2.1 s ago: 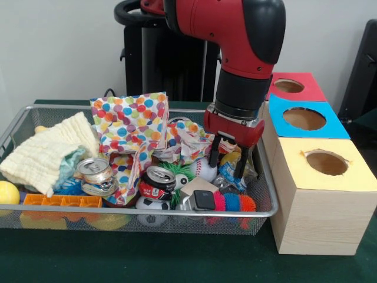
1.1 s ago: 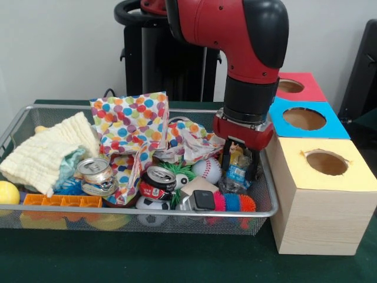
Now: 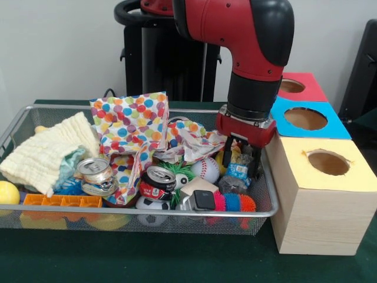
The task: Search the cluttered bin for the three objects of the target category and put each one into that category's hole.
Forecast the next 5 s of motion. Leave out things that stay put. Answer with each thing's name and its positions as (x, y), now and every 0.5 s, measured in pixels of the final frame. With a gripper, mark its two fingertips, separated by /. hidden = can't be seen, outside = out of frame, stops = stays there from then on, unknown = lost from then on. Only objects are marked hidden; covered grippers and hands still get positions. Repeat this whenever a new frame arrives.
crushed plastic bottle with blue label: (238, 174) (237, 175) (237, 174) (237, 174) (238, 171) (241, 163) (264, 110) (273, 72) (288, 55) (302, 57) (286, 76)
gripper: (245, 173)/(226, 166) (243, 176)/(225, 168) (243, 176)/(224, 169) (240, 176)/(226, 170) (239, 175)/(227, 171) (239, 172)/(227, 167) (262, 120)/(248, 116) (275, 68)/(259, 65) (284, 53)/(267, 50) (307, 53)/(291, 51) (289, 70)/(274, 67)

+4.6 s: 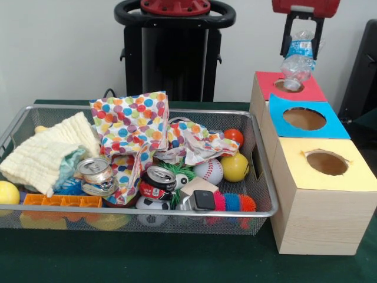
crushed plastic bottle with blue label: (300, 60) (280, 83) (279, 94) (299, 95) (302, 99) (300, 105) (301, 107) (304, 109) (309, 110) hidden hidden
gripper: (303, 56)/(287, 54) (282, 80)/(267, 77) (280, 93)/(265, 89) (299, 92)/(284, 89) (305, 96)/(291, 93) (302, 104)/(288, 100) (302, 106)/(288, 103) (307, 106)/(286, 101) (311, 107)/(289, 102) (319, 100)/(296, 96) (328, 82)/(303, 78)

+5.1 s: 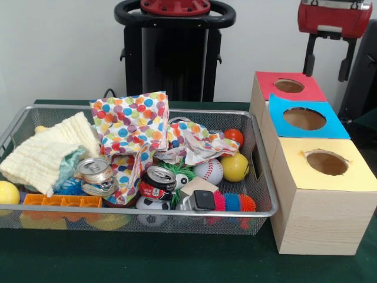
gripper: (334, 77)/(308, 73) (324, 76)/(296, 72) (299, 77)/(272, 73) (282, 86)/(256, 81) (244, 112)/(220, 107) (213, 128)/(191, 122) (228, 129)/(207, 124) (228, 140)/(208, 135) (225, 147)/(206, 142) (229, 148)/(211, 143) (217, 147)/(209, 145)

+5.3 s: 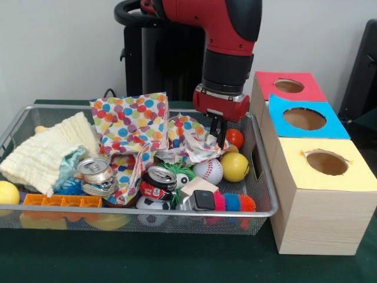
polka-dot wrapping paper: (151, 140) (151, 140) (143, 140) (137, 142) (133, 146) (131, 149) (131, 149) (131, 149) (133, 148) stops
gripper: (213, 146)/(213, 146) (212, 144)/(212, 144) (198, 142)/(198, 142) (177, 145)/(177, 145) (167, 158)/(167, 158) (169, 171)/(169, 171) (175, 174)/(169, 172) (187, 177)/(165, 171) (199, 159)/(177, 154) (227, 120)/(203, 116) (216, 128)/(194, 124)

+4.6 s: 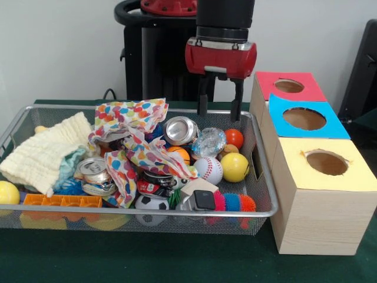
crushed silver can: (180, 131) (180, 131) (180, 131) (180, 131) (180, 131) (170, 132) (172, 132) (175, 132) stops
gripper: (226, 119)/(202, 115) (208, 136)/(187, 131) (198, 139)/(179, 133) (209, 129)/(190, 124) (217, 123)/(198, 119) (202, 132)/(184, 127) (207, 134)/(189, 129) (215, 131)/(196, 127) (219, 130)/(200, 125) (227, 134)/(208, 129) (237, 136)/(219, 131)

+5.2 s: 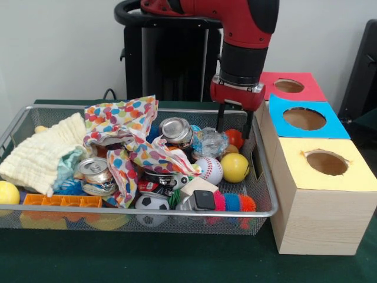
white baseball: (209, 171) (209, 171) (209, 171) (209, 171) (209, 171) (211, 174) (213, 176) (213, 177) (214, 179) (218, 180) (218, 180)
gripper: (238, 136)/(220, 131) (231, 135)/(212, 129) (221, 136)/(201, 128) (205, 141)/(186, 133) (199, 153)/(181, 145) (209, 157)/(191, 151) (222, 159)/(203, 153) (222, 162)/(204, 156) (220, 163)/(202, 157) (224, 153)/(205, 147) (225, 142)/(206, 136)

